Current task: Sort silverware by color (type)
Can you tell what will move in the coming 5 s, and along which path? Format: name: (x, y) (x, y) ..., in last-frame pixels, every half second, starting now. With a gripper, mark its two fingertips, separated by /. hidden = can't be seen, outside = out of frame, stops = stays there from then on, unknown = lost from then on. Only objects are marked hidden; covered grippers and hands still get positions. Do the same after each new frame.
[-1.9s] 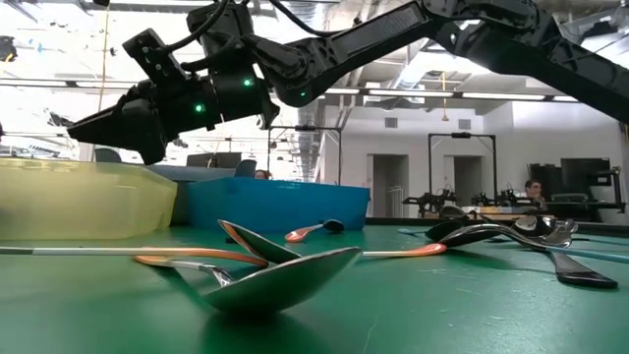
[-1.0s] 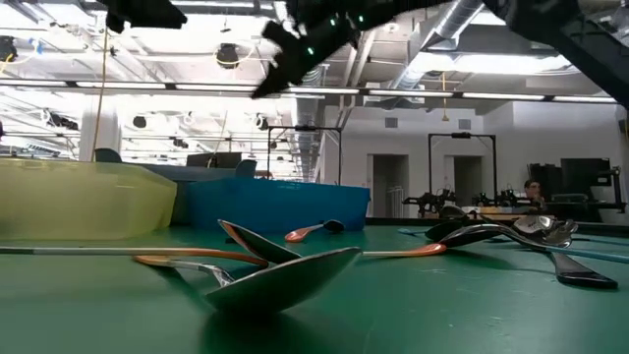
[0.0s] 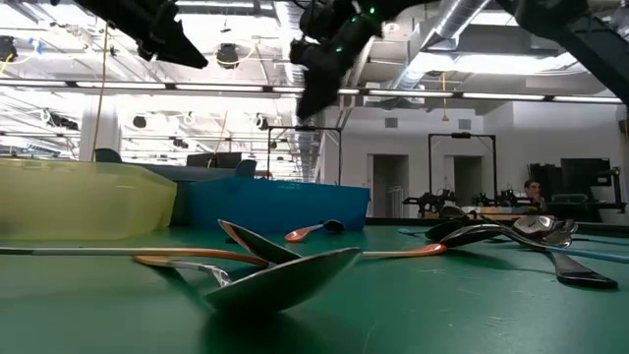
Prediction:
blue-handled spoon: (531, 242) (531, 242) (531, 242) (531, 242) (531, 242) (531, 239) (531, 237) (428, 177) (319, 123) (234, 109) (206, 130)
plain silver spoon: (562, 255) (562, 255) (562, 255) (562, 255) (562, 255) (570, 253) (578, 252) stops
robot's left gripper: (203, 66)/(206, 64) (206, 64)/(209, 59) (202, 71)/(204, 64) (201, 73)/(204, 66) (201, 73)/(204, 66) (202, 72)/(204, 66) (202, 72)/(204, 65) (207, 59)/(209, 52) (201, 21)/(203, 14) outside outside
robot's right gripper: (293, 117)/(298, 123) (378, 151)/(390, 149) (445, 153)/(461, 152) (496, 165)/(508, 175) (542, 188)/(557, 200) (524, 260)/(540, 259) (535, 276)/(538, 273) (467, 181)/(467, 181) (276, 104)/(276, 104) (210, 98)/(211, 98) (212, 108)/(213, 108)

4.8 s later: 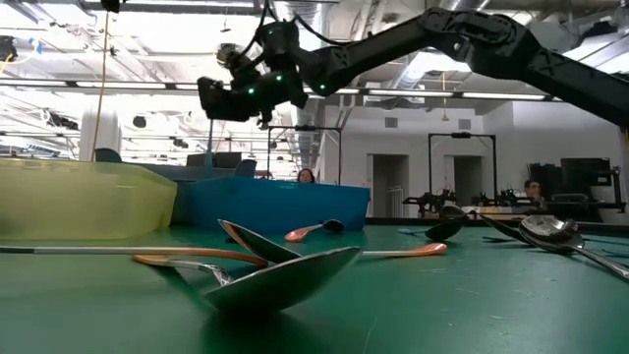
blue-handled spoon: (210, 128) (201, 134) (191, 139) (189, 148) (189, 158) (190, 167) hidden hidden hidden hidden hidden
robot's right gripper: (209, 112)/(210, 112) (207, 114)/(207, 114) (196, 120)/(196, 120) (192, 135)/(193, 136) (193, 155)/(194, 156) (190, 153)/(196, 157) (186, 139)/(201, 145) (200, 153)/(214, 153) (245, 93)/(253, 94) (298, 103)/(302, 105) (322, 112)/(328, 117)

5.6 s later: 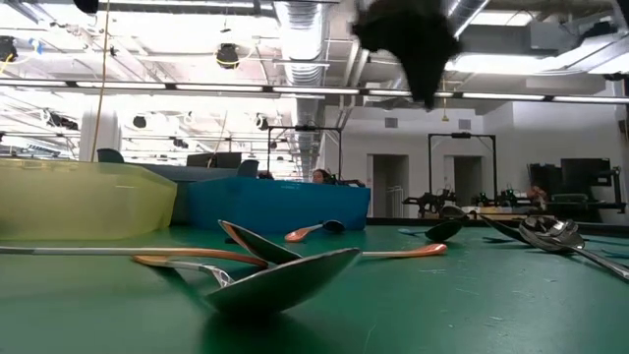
blue-handled spoon: (435, 232) (435, 232) (435, 232) (435, 232) (444, 232) (466, 231) (471, 231) (475, 232) (480, 232) (480, 233) (460, 234)
robot's right gripper: (416, 110)/(428, 111) (459, 193)/(478, 193) (419, 209)/(440, 212) (402, 204)/(423, 207) (404, 239)/(425, 238) (401, 197)/(421, 199) (455, 199)/(478, 197) (446, 223)/(472, 223) (448, 240)/(471, 240) (457, 240)/(459, 240) (436, 226)/(437, 226)

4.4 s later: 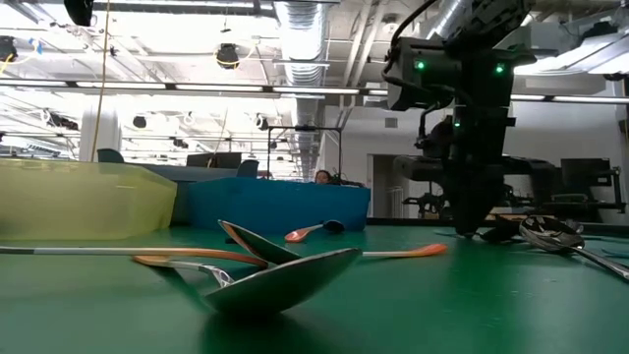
blue-handled spoon: (484, 233) (464, 234) (460, 234) (460, 234) (462, 234) (465, 232) (457, 216) (429, 178) (295, 110) (225, 65) (210, 81)
robot's right gripper: (457, 241)/(463, 240) (445, 233)/(446, 233) (422, 213)/(425, 213) (432, 224)/(453, 224) (443, 241)/(458, 239) (464, 245)/(465, 244) (450, 222)/(450, 222) (420, 183)/(420, 183) (287, 112)/(287, 112) (227, 55)/(227, 55) (212, 79)/(212, 79)

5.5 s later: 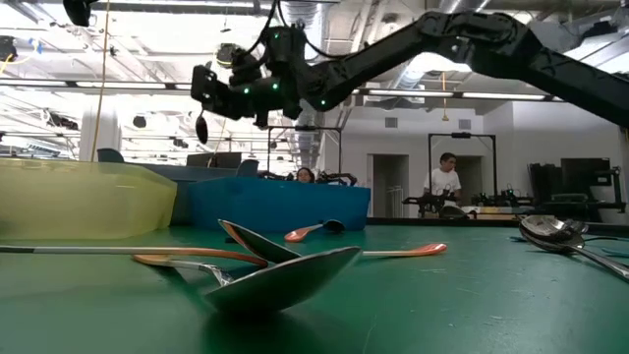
blue-handled spoon: (204, 108) (207, 126) (208, 151) (210, 163) hidden hidden hidden hidden hidden hidden hidden
robot's left gripper: outside outside outside outside outside outside outside outside outside outside (139, 3)/outside
robot's right gripper: (206, 103)/(206, 103) (206, 125)/(206, 125) (208, 145)/(208, 145) (212, 160)/(213, 161) (208, 157)/(216, 159) (236, 72)/(245, 77) (367, 80)/(375, 85) (360, 30)/(356, 42) (328, 42)/(318, 58) (353, 144)/(340, 150) (345, 197)/(320, 196)

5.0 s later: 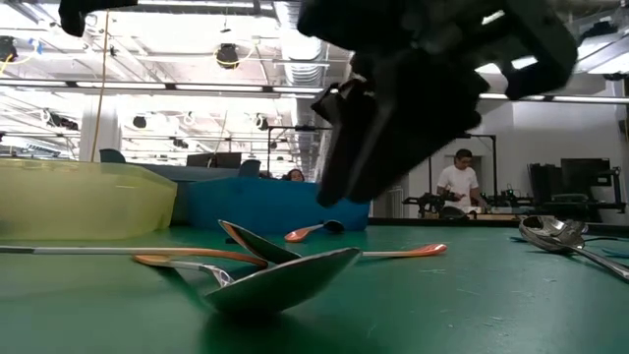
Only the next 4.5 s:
orange-and-white-handled spoon: (324, 251) (324, 251) (322, 250) (320, 244) (317, 236) (313, 219) (313, 200) (282, 138) (275, 97) (260, 93)
robot's right gripper: (345, 197)/(320, 196) (340, 268)/(315, 253) (346, 289)/(335, 278) (343, 285)/(343, 285) (310, 249)/(310, 248) (304, 222)/(304, 222) (307, 201)/(307, 201) (281, 141)/(281, 141) (274, 101)/(274, 101) (253, 83)/(253, 83)

